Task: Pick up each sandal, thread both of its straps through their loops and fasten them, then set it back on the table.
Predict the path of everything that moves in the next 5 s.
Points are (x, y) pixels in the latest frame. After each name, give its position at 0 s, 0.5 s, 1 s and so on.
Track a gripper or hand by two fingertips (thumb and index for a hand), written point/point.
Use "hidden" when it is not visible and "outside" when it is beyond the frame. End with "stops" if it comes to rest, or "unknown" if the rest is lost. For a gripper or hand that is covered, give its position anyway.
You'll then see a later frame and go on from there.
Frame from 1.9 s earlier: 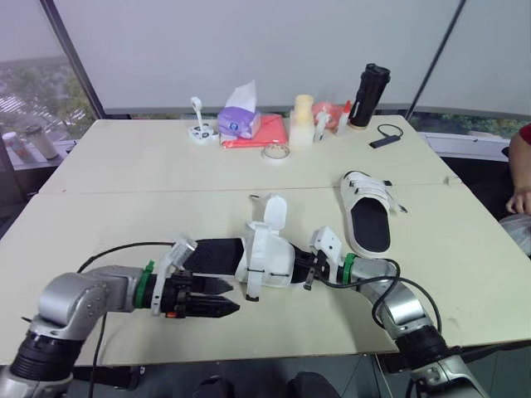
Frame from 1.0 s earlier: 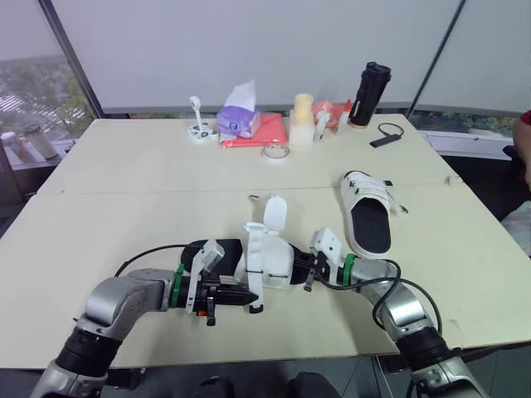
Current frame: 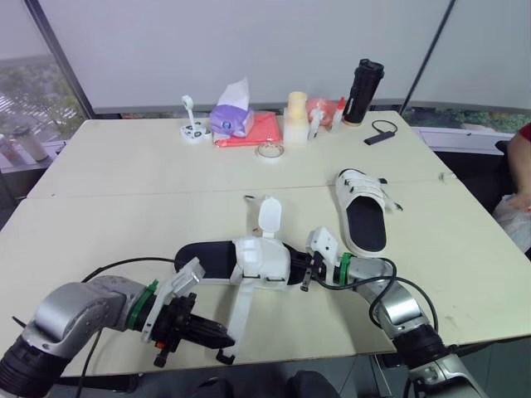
white plastic bag: (515, 221) (516, 219) (516, 219) (516, 219) (513, 218) (521, 241) (518, 232) (514, 224) (514, 222) (506, 169) (468, 140)
left gripper: (234, 340)/(234, 343) (253, 255)/(252, 258) (249, 225)/(256, 231) (247, 215)/(259, 224) (268, 227)/(275, 244) (279, 232)/(284, 250) (284, 237)/(285, 243) (289, 217)/(290, 220) (277, 204)/(278, 206) (259, 192)/(259, 194) (249, 194)/(250, 197)
hand on the left: (523, 210)/(511, 205) (519, 172)/(507, 173) (467, 148)/(458, 146) (417, 132)/(411, 125) outside outside outside (525, 207)/(518, 203) (521, 205)/(510, 195) (516, 142)/(508, 135) (480, 116)/(474, 110)

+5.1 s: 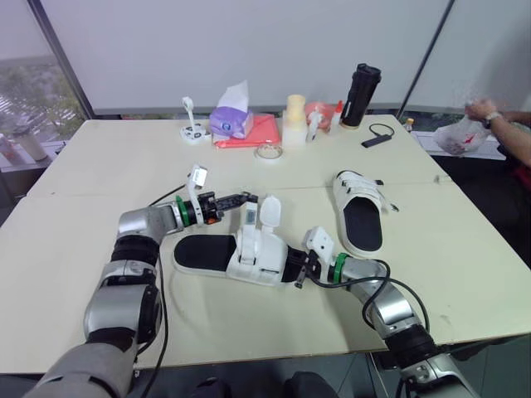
white sandal with black insole: (244, 258) (245, 258) (249, 258) (252, 259) (254, 258) (253, 258) (253, 258) (254, 257) (256, 255) (257, 255) (261, 255)
white plastic bag: (460, 136) (451, 142) (462, 141) (472, 141) (478, 140) (475, 139) (475, 138) (476, 140) (478, 142) (480, 144) (484, 146)
small bottle with yellow cap: (408, 126) (408, 126) (416, 127) (424, 127) (427, 127) (424, 127) (424, 127) (426, 128) (428, 129) (429, 132) (433, 133)
left gripper: (248, 196)/(249, 198) (243, 214)/(244, 216) (250, 194)/(251, 197) (256, 174)/(258, 177) (267, 171)/(268, 174) (282, 192)/(284, 195) (293, 192)/(294, 194) (291, 183)/(292, 185) (280, 196)/(281, 198) (271, 230)/(272, 229) (256, 208)/(257, 204)
right gripper: (283, 254)/(282, 261) (283, 254)/(282, 261) (288, 259)/(287, 266) (294, 265)/(293, 270) (295, 271)/(295, 275) (291, 275)/(290, 279) (290, 275)/(289, 279) (292, 269)/(291, 274) (296, 263)/(295, 268) (301, 260)/(300, 266) (306, 256)/(305, 262)
hand on the left: (471, 114)/(465, 108) (455, 130)/(450, 124) (476, 138)/(472, 130) (497, 147)/(494, 136) (505, 157)/(501, 147) (491, 170)/(483, 163) (494, 189)/(484, 184) (499, 201)/(488, 197) outside outside outside
hand on the right: (480, 109)/(473, 103) (463, 123)/(455, 119) outside outside outside outside outside outside outside outside outside

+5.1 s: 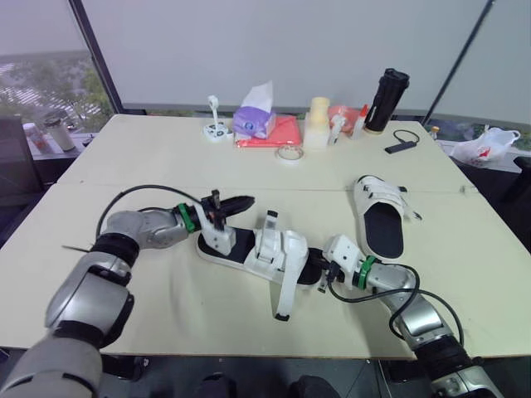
white plastic bag: (485, 147) (480, 144) (476, 143) (474, 143) (476, 143) (474, 143) (474, 143) (474, 143) (474, 143) (472, 145) (468, 149)
small bottle with yellow cap: (434, 133) (429, 132) (426, 132) stops
left gripper: (254, 201)/(255, 198) (236, 219)/(235, 251) (256, 279)/(261, 312) (275, 285)/(281, 311) (288, 287)/(290, 294) (286, 244)/(287, 246) (284, 245)/(285, 248) (286, 246)/(287, 249) (282, 254)/(283, 257) (279, 264)/(279, 267) (275, 272)/(275, 275)
hand on the left: outside outside outside outside outside outside (515, 168)/(511, 159) (506, 169)/(499, 163) (508, 154)/(504, 147) (485, 144)/(482, 135) (473, 140)/(468, 134)

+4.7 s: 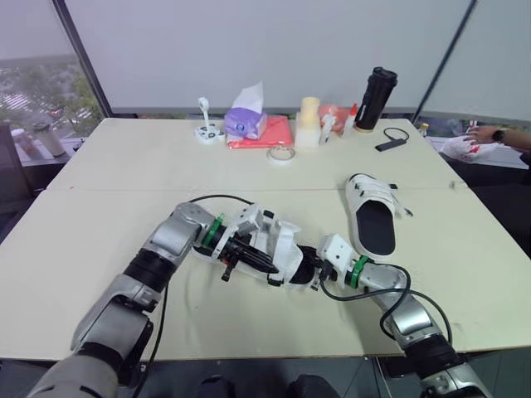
white plastic bag: (470, 147) (467, 150) (500, 162) (518, 217) (520, 230) stops
small flat packet: hidden hidden hidden hidden hidden hidden hidden (479, 142) (486, 144) (510, 137) (512, 135)
left gripper: (278, 269)/(278, 272) (274, 274)/(273, 278) (271, 267)/(270, 270) (277, 243)/(282, 259) (289, 248)/(291, 255) (288, 262)/(288, 265) (278, 240)/(285, 265) (250, 276)/(256, 304) (261, 276)/(269, 305) (275, 290)/(276, 298) (268, 306)/(267, 309)
hand on the left: (470, 141)/(466, 131) (475, 140)/(469, 136) outside outside outside outside outside (485, 143)/(478, 135) (489, 138)/(478, 135) (506, 132)/(497, 129) (508, 130)/(498, 127)

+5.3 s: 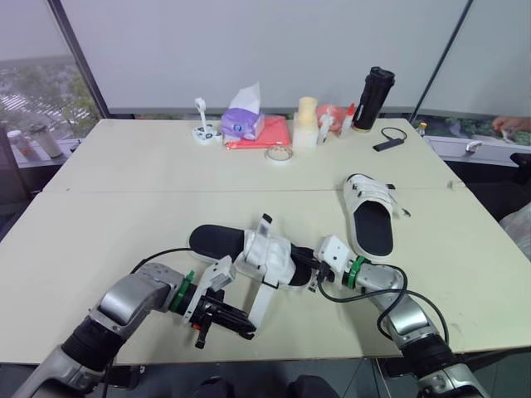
white sandal with black insole: (252, 255) (251, 256) (252, 254) (253, 253) (253, 253) (255, 253) (254, 253) stops
small flat packet: (505, 134) (462, 143) (458, 150) (455, 155) stops
left gripper: (256, 327)/(255, 330) (258, 328)/(257, 331) (278, 269)/(278, 272) (296, 219)/(297, 221) (275, 211)/(282, 241) (251, 271)/(261, 235) (260, 282)/(272, 258) (269, 294)/(283, 282) (283, 271)/(285, 269) (286, 235)/(292, 230) (289, 226)/(298, 236)
hand on the left: (504, 129)/(494, 126) (467, 141)/(462, 135) outside outside outside outside outside outside outside outside outside

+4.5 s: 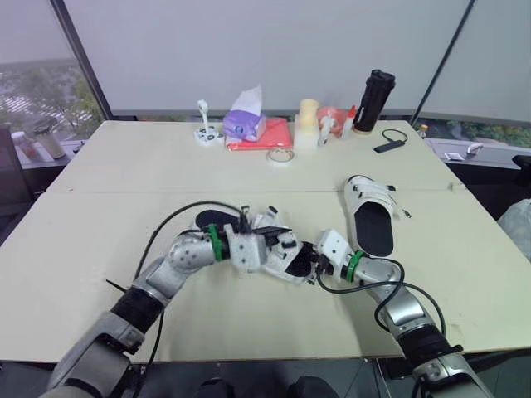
white plastic bag: (519, 226) (519, 226) (519, 226) (522, 231) (523, 234) (524, 235) (520, 231) (520, 231) (522, 229) (526, 227) (527, 226)
small bottle with yellow cap: (422, 133) (422, 133) (422, 133) (423, 133) (424, 133) (425, 134) (426, 134) (426, 133) (429, 129) (439, 128) (441, 125)
small flat packet: (454, 157) (454, 157) (454, 157) (454, 157) (455, 157) (456, 158) (457, 158) (457, 158) (460, 154) (470, 154) (472, 151)
left gripper: (286, 235)/(292, 230) (289, 226)/(298, 236) (293, 218)/(303, 238) (297, 216)/(302, 223) (296, 215)/(298, 218) (293, 216)/(295, 220) (294, 217)/(298, 225) (284, 205)/(294, 229) (263, 169)/(281, 188) (233, 202)/(248, 219) (246, 221)/(252, 233)
right gripper: (298, 245)/(297, 251) (296, 246)/(295, 252) (295, 246)/(294, 252) (295, 246)/(294, 252) (295, 246)/(294, 252) (295, 246)/(295, 252) (295, 246)/(294, 252) (294, 245)/(293, 251) (295, 245)/(295, 250) (311, 249)/(311, 253) (331, 243)/(330, 246)
hand on the left: outside outside (522, 192)/(514, 186) (516, 225)/(506, 222) (514, 237)/(503, 235) (514, 239)/(504, 235) outside outside outside outside outside

